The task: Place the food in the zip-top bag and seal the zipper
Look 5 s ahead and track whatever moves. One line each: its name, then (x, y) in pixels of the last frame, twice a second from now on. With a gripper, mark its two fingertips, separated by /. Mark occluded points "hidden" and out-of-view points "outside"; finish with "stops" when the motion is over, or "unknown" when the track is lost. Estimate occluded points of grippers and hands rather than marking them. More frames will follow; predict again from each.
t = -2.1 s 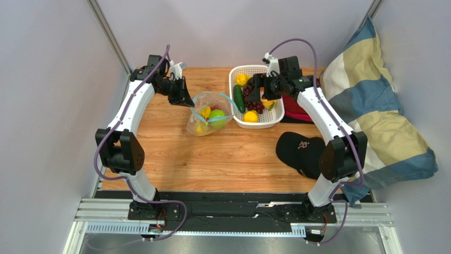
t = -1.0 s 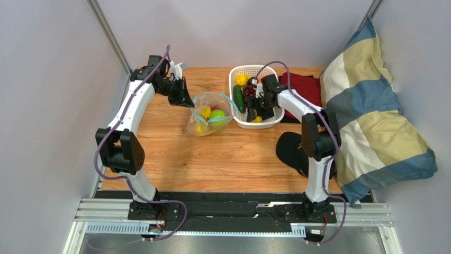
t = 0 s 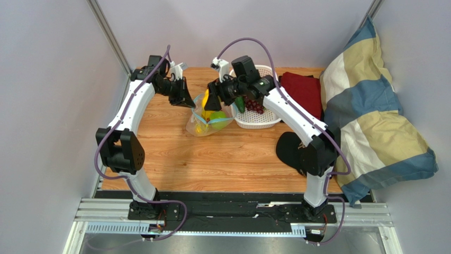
yellow lemon: (209, 101) (209, 111) (209, 114) (209, 114) (209, 114) (209, 114) (208, 115) (208, 120) (206, 128) (203, 129) (202, 129)
orange-pink peach: hidden (268, 101) (268, 101) (268, 101) (268, 101) (263, 89) (239, 87) (217, 110) (217, 110) (213, 115) (216, 115)
robot's right gripper: (205, 109)/(214, 102) (226, 94)/(241, 87) (259, 99)/(273, 92) (263, 102)/(275, 95) (263, 103)/(275, 96) (262, 93)/(272, 88) (224, 95)/(231, 86) (217, 119)/(221, 108) (217, 111)/(223, 102) (211, 117)/(219, 104) (239, 112)/(247, 110)

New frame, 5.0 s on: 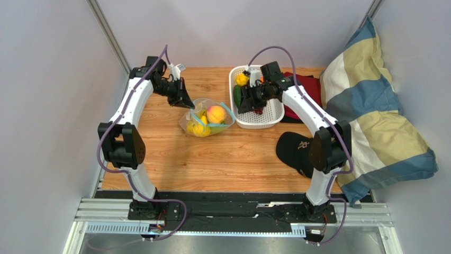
clear zip-top bag: (206, 118) (206, 118) (205, 116) (204, 108) (203, 118) (209, 120) (208, 118) (208, 118) (208, 117) (207, 120) (206, 124)
orange-pink peach: (216, 115) (217, 116) (215, 116) (196, 113) (205, 118) (217, 122) (215, 118) (215, 118) (214, 118) (215, 120) (216, 122)
yellow bananas: (195, 124) (195, 124) (196, 124) (200, 128) (199, 136) (200, 136) (201, 136) (200, 136) (198, 135) (196, 138) (195, 141)
green round fruit: (217, 125) (216, 124) (213, 122) (208, 106) hidden (206, 120) (203, 120) (203, 119) (201, 119) (201, 121) (201, 123)
light red grape bunch: hidden hidden hidden (220, 118) (215, 129) (216, 133) (216, 130) (215, 130) (215, 131) (214, 133) (214, 135)
robot's left gripper: (194, 107)/(194, 107) (194, 107)/(194, 107) (190, 108)/(190, 108) (187, 98)/(187, 98) (199, 106)/(199, 106) (166, 105)/(178, 109) (177, 133)/(186, 145) (188, 126)/(194, 135) (191, 126)/(191, 126) stops
robot's right gripper: (239, 113)/(247, 110) (230, 122)/(236, 122) (228, 120)/(228, 120) (214, 101)/(214, 101) (207, 107)/(207, 107) (216, 109)/(216, 109) (214, 106)/(214, 106) (214, 106)/(214, 106) (215, 104)/(215, 105) (223, 101)/(230, 93) (196, 127)/(193, 111)

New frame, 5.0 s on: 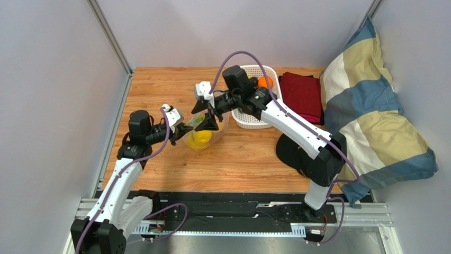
clear zip-top bag: (206, 124) (207, 126) (207, 126) (206, 128) (203, 130) (199, 129) (199, 126) (199, 124) (206, 139) (212, 152) (211, 149)
yellow lemon: (202, 135) (203, 135) (203, 136) (203, 135) (199, 134) (195, 131) (194, 128) (194, 125) (201, 139) (206, 146) (206, 142)
orange-pink peach: (216, 122) (217, 124) (218, 124) (217, 125) (214, 127) (211, 127) (210, 125) (211, 124) (220, 140) (224, 149) (224, 145)
yellow bananas: (195, 141) (195, 142) (195, 142) (193, 142) (189, 142) (184, 141) (182, 137) (181, 133) (191, 149) (201, 168) (203, 167)
green round fruit: (201, 123) hidden hidden hidden hidden hidden hidden hidden hidden (216, 147) (214, 146)
light red grape bunch: (214, 135) (214, 136) (214, 136) (212, 137) (208, 140) (204, 140) (202, 137) (202, 135) (209, 151) (215, 164) (216, 161)
robot's left gripper: (193, 128)/(193, 128) (193, 129)/(193, 129) (193, 130)/(193, 130) (191, 130)/(191, 130) (186, 128)/(186, 128) (179, 123)/(179, 123) (174, 119)/(174, 119) (174, 114)/(174, 114) (184, 139)/(184, 139) (187, 138)/(187, 138) (173, 123)/(184, 128)
robot's right gripper: (196, 129)/(192, 113) (189, 127)/(187, 119) (187, 129)/(185, 125) (188, 126)/(188, 126) (201, 118)/(201, 118) (218, 109)/(218, 108) (230, 104)/(230, 104) (231, 102)/(231, 102) (245, 142)/(245, 141) (242, 129)/(242, 129) (237, 124)/(240, 112)

